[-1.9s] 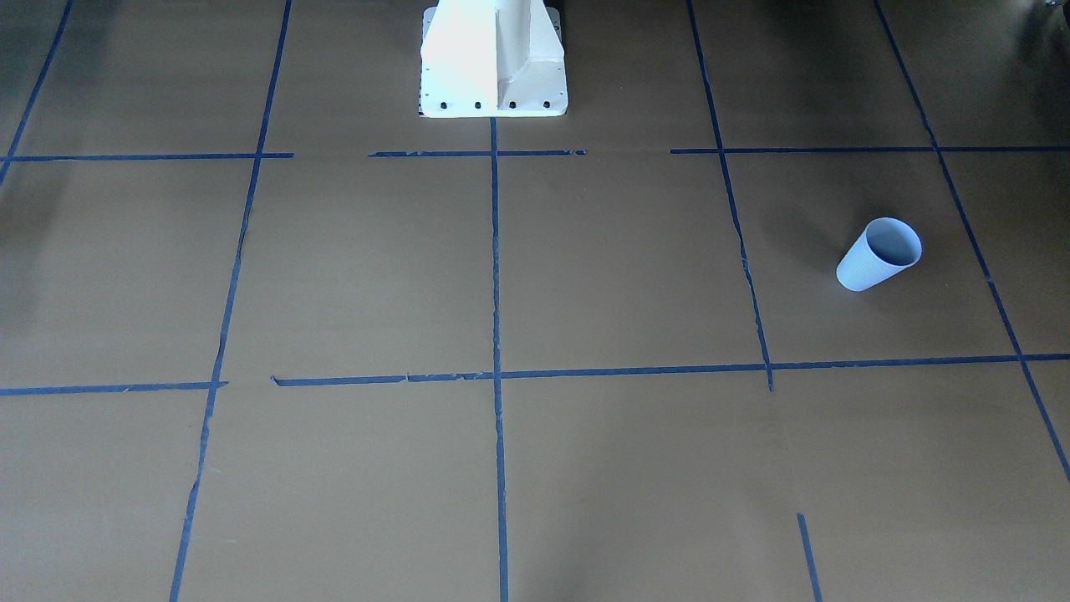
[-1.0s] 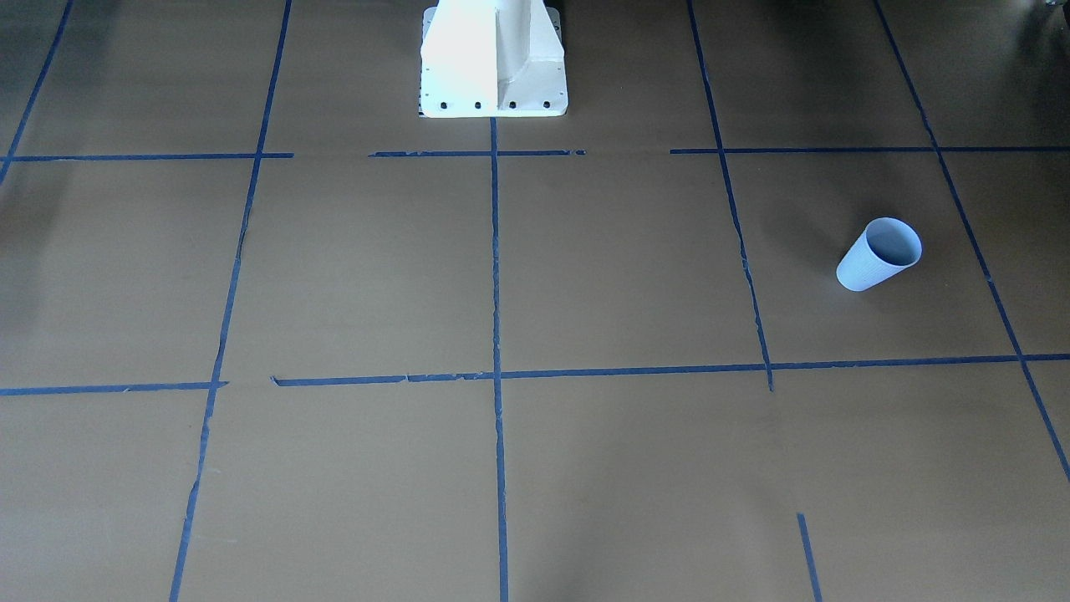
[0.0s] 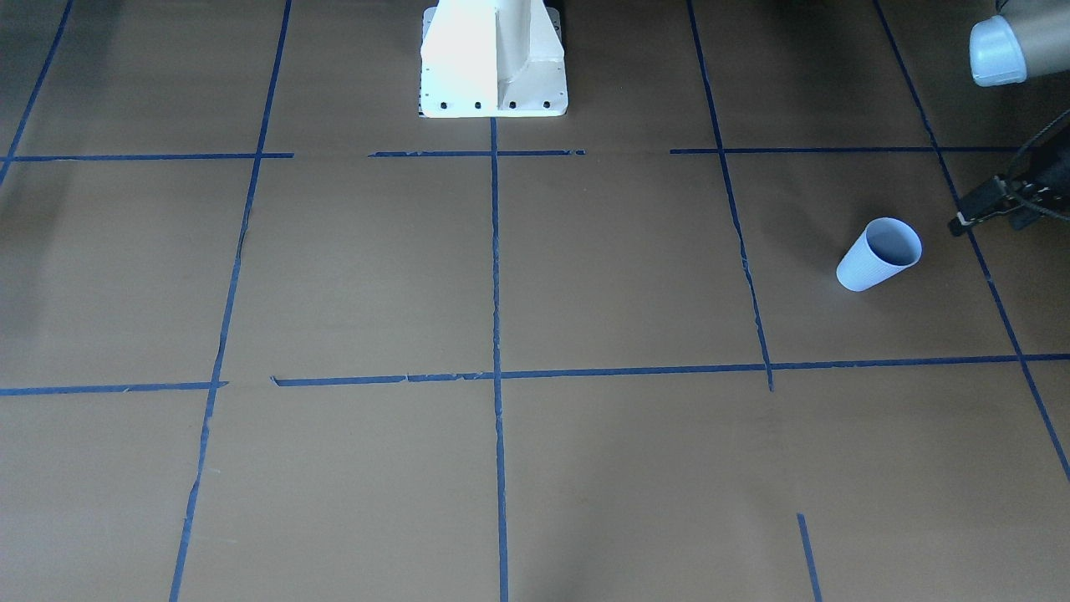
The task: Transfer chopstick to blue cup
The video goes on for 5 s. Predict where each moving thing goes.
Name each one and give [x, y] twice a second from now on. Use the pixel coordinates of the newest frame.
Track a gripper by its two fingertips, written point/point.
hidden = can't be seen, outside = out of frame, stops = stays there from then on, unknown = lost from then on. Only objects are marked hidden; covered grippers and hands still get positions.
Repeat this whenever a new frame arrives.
blue cup: [878, 254] [878, 254] [875, 253] [872, 251] [857, 249] [744, 248] [641, 249] [542, 250] [494, 251] stops
robot's left gripper: [1011, 225]/[954, 231] [973, 237]/[918, 241] [944, 242]/[896, 244] [916, 246]/[901, 247] [896, 241]/[893, 241] [813, 243]/[810, 244] [602, 218]/[600, 218] [530, 229]/[527, 229] [521, 236]/[518, 237] [537, 232]/[512, 238] [573, 203]/[514, 218]

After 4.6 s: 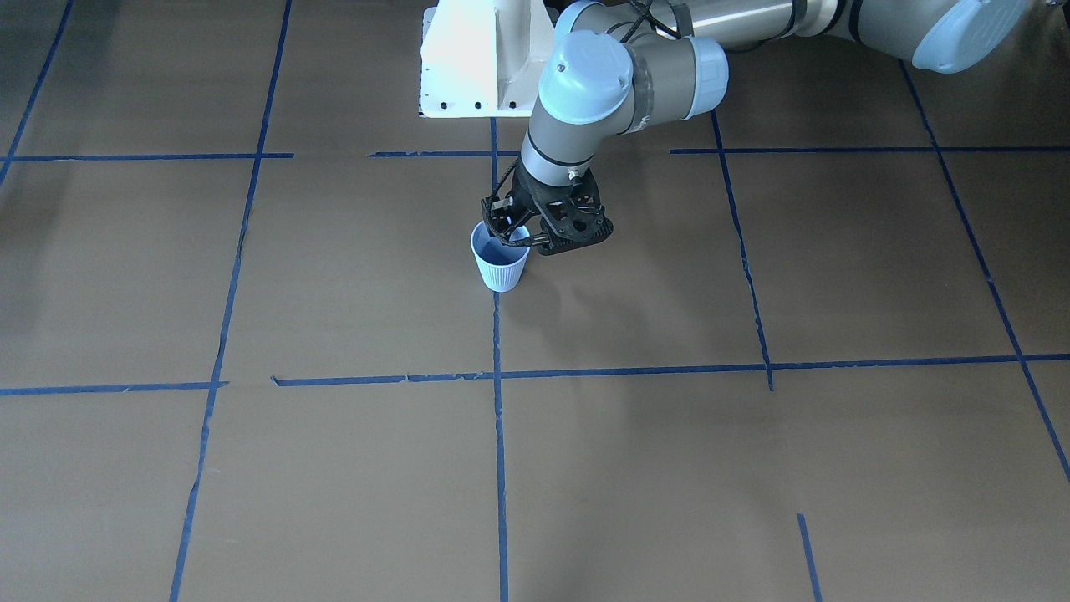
robot's left gripper: [543, 230]/[509, 238] [577, 197]/[516, 212] [587, 182]/[524, 196] [603, 168]/[539, 180] [641, 148]/[575, 157] [643, 146]/[577, 155] [643, 145]/[576, 153] [642, 143]/[576, 151] [642, 141]/[575, 148] stops

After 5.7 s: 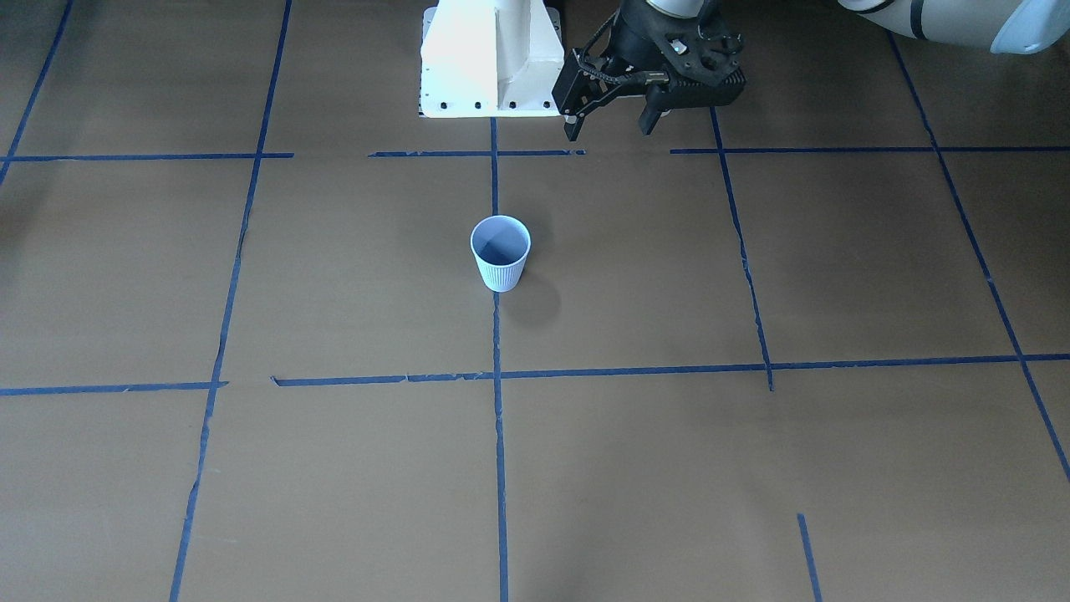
pink chopstick: hidden hidden hidden hidden [87, 226] [256, 199] [433, 174] [463, 182] [493, 191] [504, 198] [504, 205]
robot's left gripper: [639, 132]/[572, 138] [640, 132]/[572, 137] [694, 138]/[627, 144] [834, 160]/[759, 161] [972, 182]/[892, 179] outside/[1006, 218] outside/[1019, 237] stops
robot's right gripper: outside outside outside outside [57, 163]/[50, 162] [305, 138]/[299, 137] [458, 124]/[452, 124] [511, 127]/[505, 126] [514, 143]/[507, 143] [513, 167]/[463, 160] [374, 216]/[306, 210]

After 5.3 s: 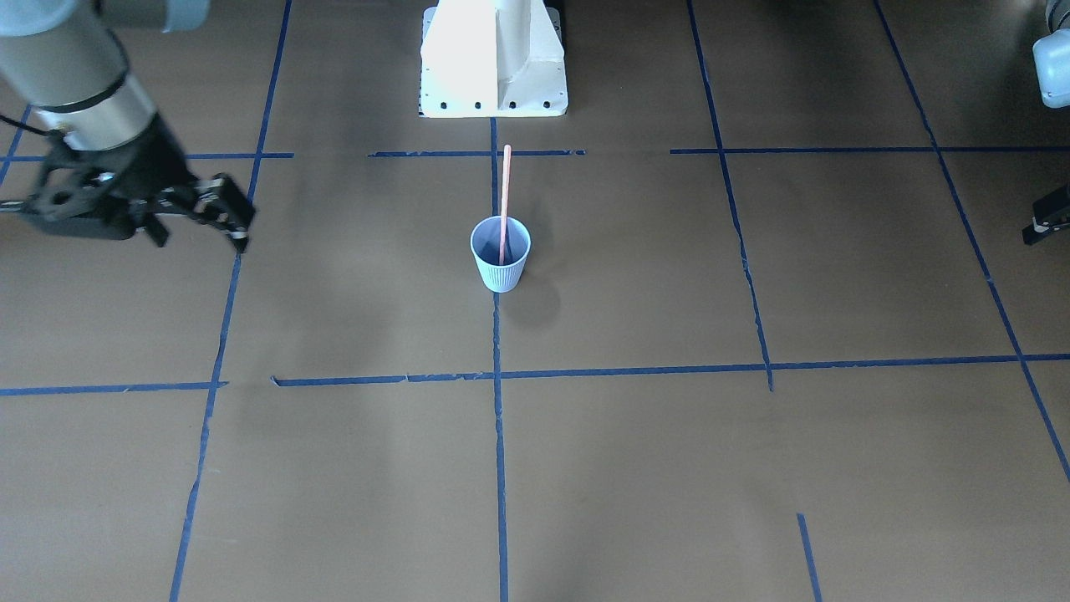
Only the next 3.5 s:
robot's left gripper: outside/[1027, 238] outside/[1031, 237] outside/[1032, 236] outside/[1064, 222] outside outside stops
robot's right gripper: [258, 247]/[188, 242] [32, 243]/outside outside outside outside stops

